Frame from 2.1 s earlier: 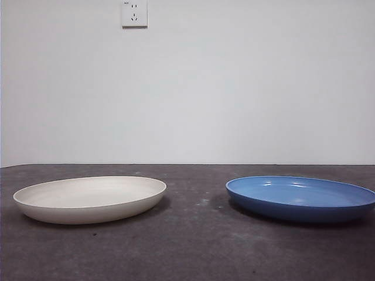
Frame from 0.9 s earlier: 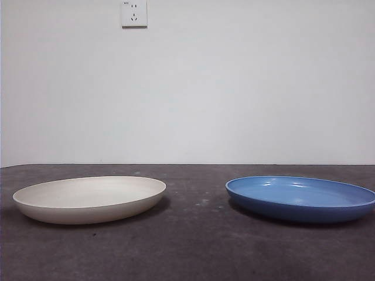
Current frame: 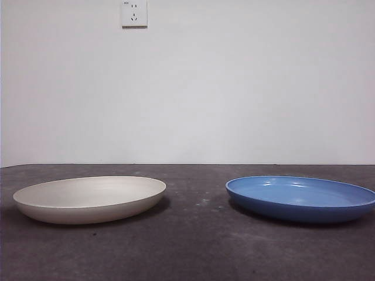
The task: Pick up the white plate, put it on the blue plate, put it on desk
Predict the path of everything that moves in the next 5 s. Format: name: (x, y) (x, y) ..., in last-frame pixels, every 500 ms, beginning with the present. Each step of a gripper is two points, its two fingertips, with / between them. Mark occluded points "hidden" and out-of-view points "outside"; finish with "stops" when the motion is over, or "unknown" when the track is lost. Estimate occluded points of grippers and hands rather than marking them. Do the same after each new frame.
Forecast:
white plate: (90, 200) (90, 200) (90, 200) (90, 200) (90, 200) (90, 200) (92, 198) (95, 194) (142, 98) (223, 95) (280, 137)
left gripper: outside (0, 13)/(10, 1) (0, 35)/(24, 21) (0, 94)/(47, 79) (8, 160)/(58, 146) (15, 191)/(57, 181) (25, 191)/(49, 188) (36, 183)/(42, 184) (86, 94)/(90, 95) (162, 96)/(165, 96) (213, 132)/(216, 133)

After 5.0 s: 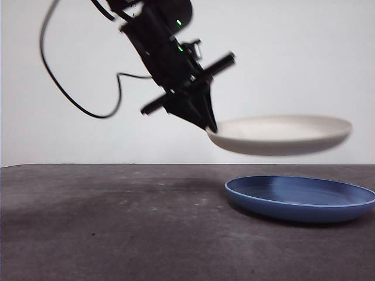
white plate: (279, 135) (299, 178) (299, 187) (299, 190) stops
left gripper: (213, 131)/(216, 131) (227, 166)/(232, 166) (222, 171)/(242, 165) (222, 144)/(247, 135) outside (74, 6)/(100, 0) (58, 2)/(84, 0) stops
right gripper: outside outside outside outside outside outside outside outside (352, 131)/(374, 143) (341, 164)/(374, 177) (345, 186)/(374, 196)

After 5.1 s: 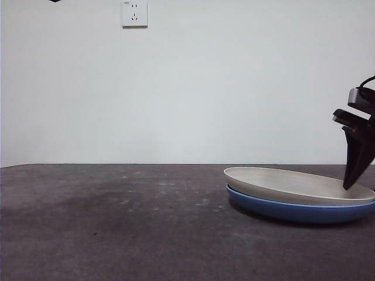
white plate: (299, 190) (299, 191) (297, 185) (271, 148) (221, 126) (195, 158) (192, 187) (190, 190) stops
blue plate: (301, 199) (301, 200) (300, 195) (273, 157) (224, 137) (197, 169) (195, 197) stops
right gripper: (346, 188)/(374, 198) (356, 193)/(367, 198) (357, 180)/(363, 183) (329, 146)/(335, 148) (281, 128)/(287, 129) (255, 156)/(260, 158) (252, 187)/(258, 191) (242, 177)/(263, 186) (244, 125)/(273, 139) (273, 53)/(304, 75) (312, 9)/(340, 42)

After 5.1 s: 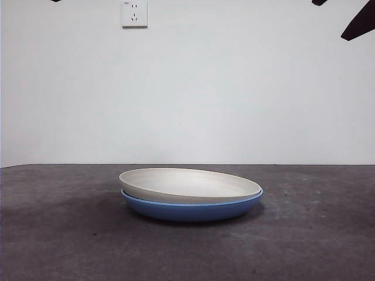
right gripper: (316, 4)/(344, 39) (317, 5)/(344, 38) (330, 22)/(335, 26) stops

